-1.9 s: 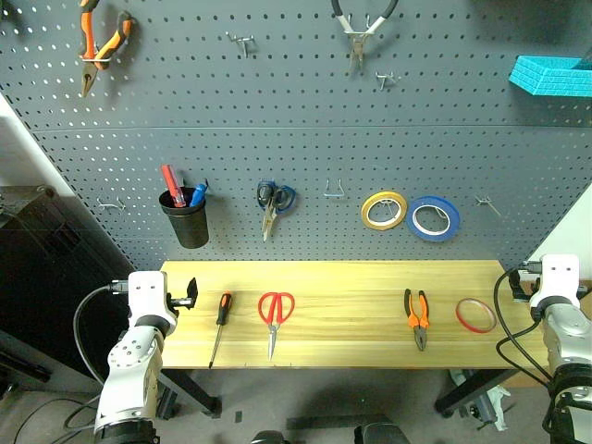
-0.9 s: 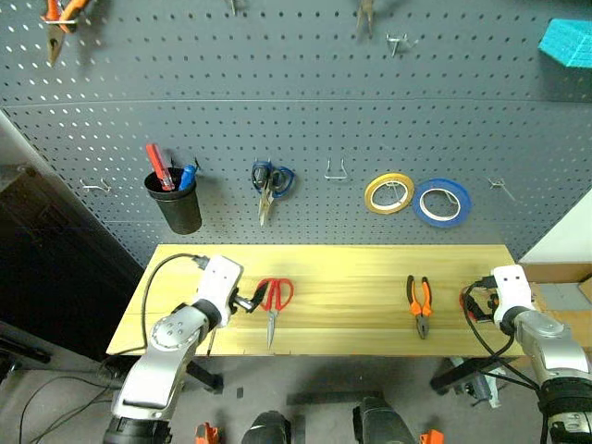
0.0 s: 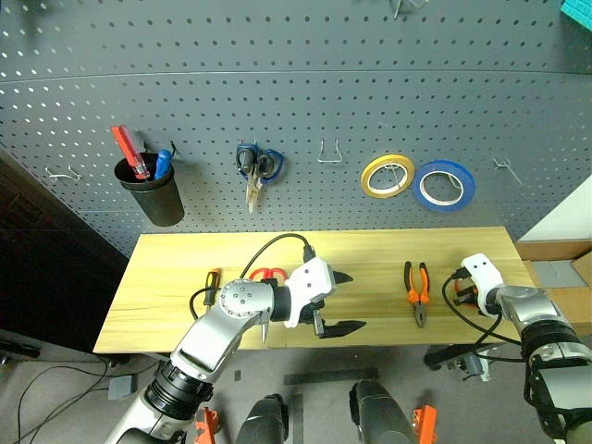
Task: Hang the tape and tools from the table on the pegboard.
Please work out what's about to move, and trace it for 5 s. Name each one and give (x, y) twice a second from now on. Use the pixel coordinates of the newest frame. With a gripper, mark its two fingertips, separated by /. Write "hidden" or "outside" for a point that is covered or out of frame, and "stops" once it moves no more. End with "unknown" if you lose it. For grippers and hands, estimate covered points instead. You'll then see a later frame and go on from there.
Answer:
red tape roll: (475, 291) (497, 244) (505, 170) (501, 185) (502, 182) (500, 181) (485, 181) (480, 181) (497, 187) (509, 189) (510, 188)
orange and black pliers: (417, 292) (411, 289) (411, 289) (411, 289) (411, 288) (409, 287) (403, 283) (345, 179) (302, 85) (313, 102) (333, 126)
black and orange screwdriver: (209, 301) (203, 303) (204, 302) (204, 302) (203, 302) (202, 302) (198, 305) (198, 309) (206, 305) (209, 302) (209, 301)
left gripper: (353, 279)/(366, 323) (364, 269)/(379, 313) (366, 228)/(389, 269) (330, 244)/(350, 281) (309, 252)/(325, 289) (301, 256)/(314, 293) (293, 251)/(311, 286) (250, 238)/(281, 261) (241, 214)/(277, 232) (243, 225)/(280, 240) (240, 253)/(276, 261)
right gripper: (464, 301)/(474, 300) (488, 263)/(496, 261) (490, 187)/(499, 186) (439, 248)/(481, 246) (406, 276)/(443, 276) (395, 289)/(422, 289) (399, 290)/(411, 289) (343, 201)/(355, 198) (300, 120)/(313, 116) (303, 145)/(325, 137) (311, 181)/(348, 166)

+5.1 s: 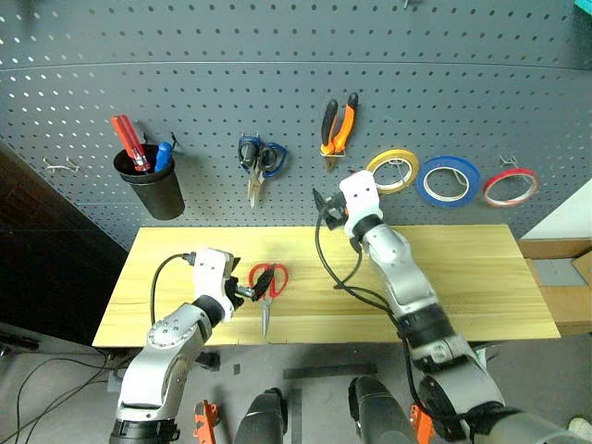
red tape roll: (511, 188) (507, 187) (508, 188) (501, 187) (498, 186) (501, 185) (500, 186) (499, 185) (496, 184) (500, 187) (502, 186)
orange and black pliers: (337, 130) (336, 130) (336, 130) (334, 131) (330, 132) (328, 132) (328, 133) (326, 134) (323, 133) (330, 133) (328, 133)
red-handled scissors: (268, 293) (268, 293) (269, 293) (267, 294) (265, 295) (267, 295) (267, 294) (266, 293) (260, 266) (248, 199) (249, 191)
left gripper: (240, 258)/(275, 265) (236, 292)/(274, 295) (242, 305)/(270, 305) (255, 306)/(263, 307) (253, 306)/(264, 309) (251, 307)/(271, 312) (253, 306)/(269, 311) (254, 305)/(260, 307) (247, 280)/(254, 282) (236, 216)/(242, 218) (238, 206)/(245, 209)
right gripper: (313, 188)/(352, 172) (303, 249)/(333, 225) (302, 275)/(328, 250) (304, 280)/(330, 256) (308, 285)/(333, 260) (307, 289)/(332, 262) (304, 290)/(329, 263) (306, 298)/(329, 268) (311, 302)/(330, 265) (306, 282)/(326, 244) (303, 265)/(324, 228)

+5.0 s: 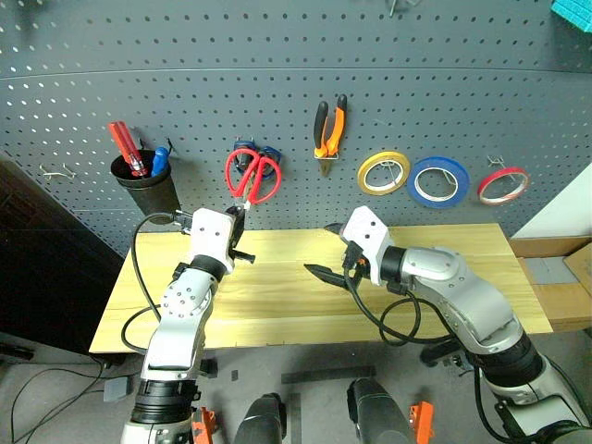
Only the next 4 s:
red tape roll: (502, 186) (500, 184) (498, 183) (498, 179) (496, 184) (490, 192) (482, 197) (473, 200) (464, 202)
orange and black pliers: (328, 133) (325, 133) (323, 130) (322, 127) (323, 134) (324, 143) (325, 149) (320, 156) (315, 162)
red-handled scissors: (249, 191) (247, 181) (245, 179) (243, 176) (245, 180) (249, 186) (251, 191) (250, 197) (248, 202)
black and orange screwdriver: (204, 304) (203, 306) (202, 303) (200, 301) (162, 225) (116, 131) (102, 89) (131, 136) (161, 182)
left gripper: (238, 206)/(245, 209) (206, 258)/(248, 260) (188, 280)/(223, 280) (180, 291)/(208, 292) (152, 218)/(170, 217) (107, 124)/(125, 123) (95, 86)/(114, 82) (127, 150)/(160, 148) (158, 215)/(205, 213)
right gripper: (303, 265)/(324, 228) (290, 253)/(314, 217) (279, 256)/(304, 220) (271, 259)/(296, 223) (272, 245)/(297, 208) (271, 226)/(297, 189) (273, 212)/(301, 177) (302, 219)/(333, 190) (331, 225)/(364, 204)

